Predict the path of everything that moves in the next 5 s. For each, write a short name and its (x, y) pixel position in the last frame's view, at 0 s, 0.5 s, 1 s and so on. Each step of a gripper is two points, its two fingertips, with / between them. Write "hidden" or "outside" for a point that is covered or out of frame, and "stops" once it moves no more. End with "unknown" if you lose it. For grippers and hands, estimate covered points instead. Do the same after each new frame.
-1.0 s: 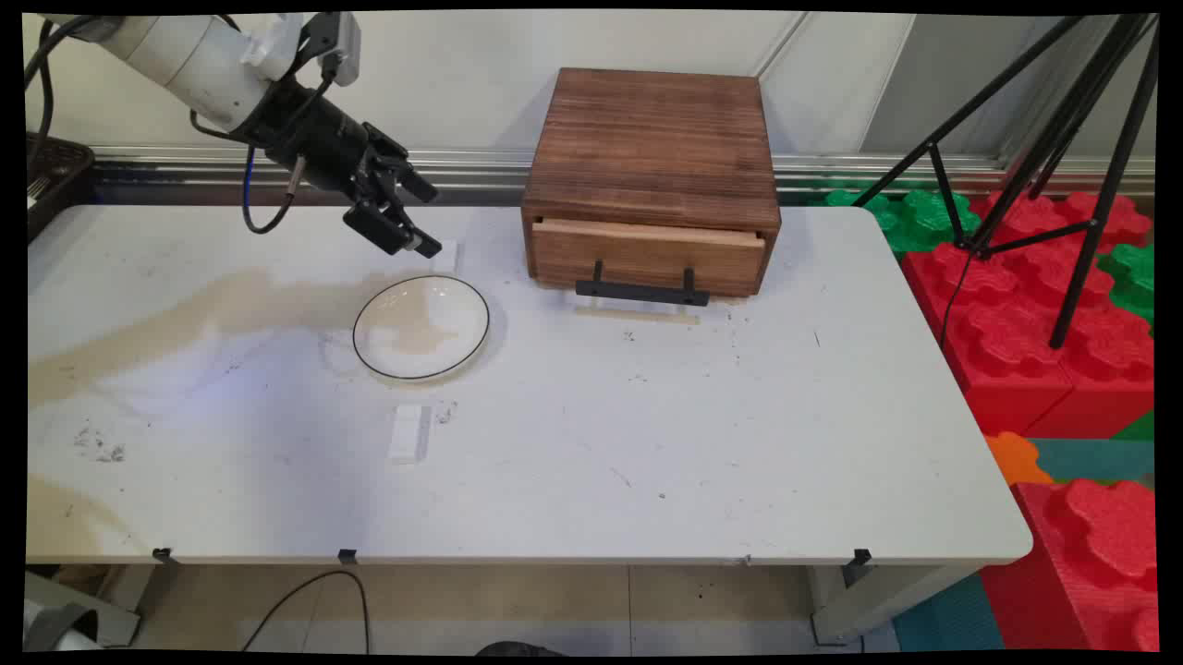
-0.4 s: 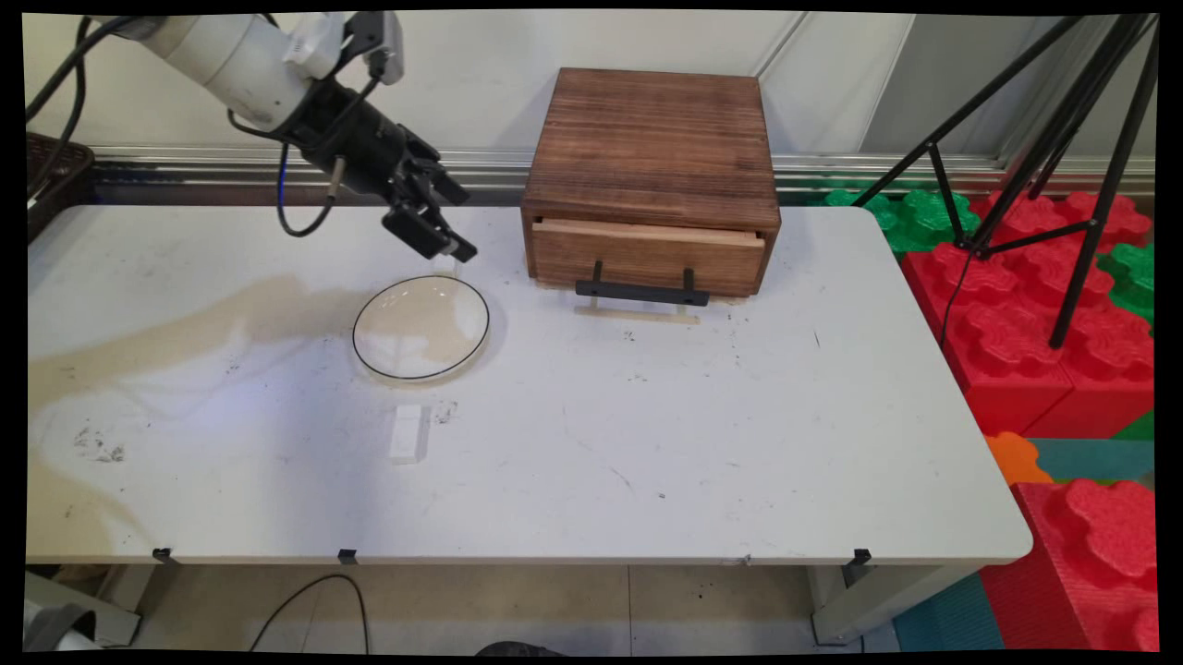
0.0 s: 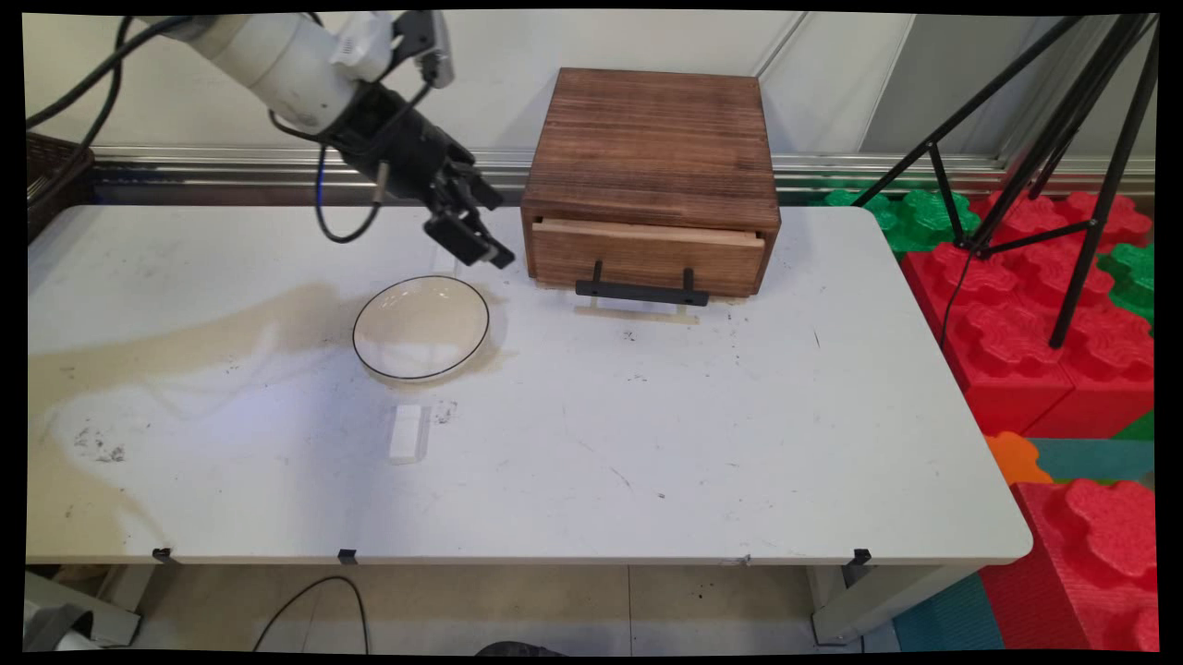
wooden drawer with black handle: (645, 255) (645, 255) (645, 255) (645, 255) (645, 255) (645, 255) (645, 259) (645, 263) (645, 267) (645, 277) (645, 287)
black robot gripper: (501, 203)/(510, 260) (533, 214)/(544, 273) (579, 231)/(584, 290) (600, 244)/(606, 303) (621, 257)/(628, 315) (641, 271)/(649, 328) (640, 282)/(647, 339) (639, 294)/(645, 350) (637, 307)/(642, 363) (631, 328)/(636, 385) (624, 348)/(630, 407)

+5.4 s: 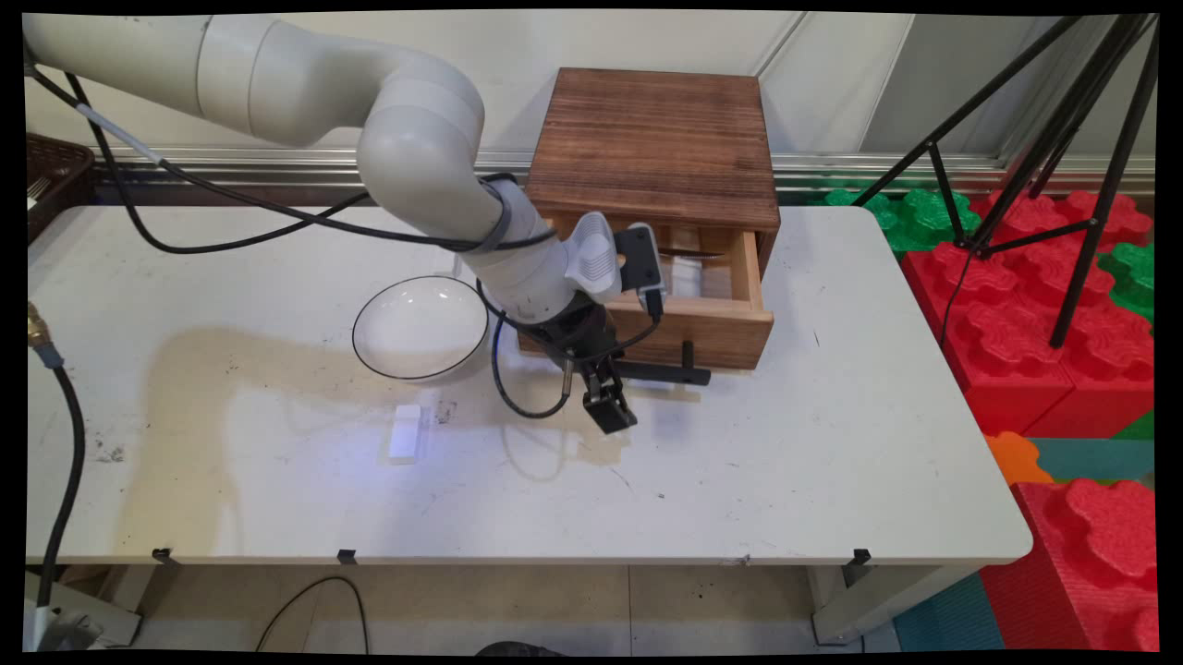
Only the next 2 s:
wooden drawer with black handle: (645, 296) (645, 307) (645, 318) (645, 330) (645, 340)
black robot gripper: (619, 364)/(625, 425) (612, 390)/(617, 453) (605, 416)/(609, 482) (599, 445)/(603, 515) (599, 466)/(603, 540)

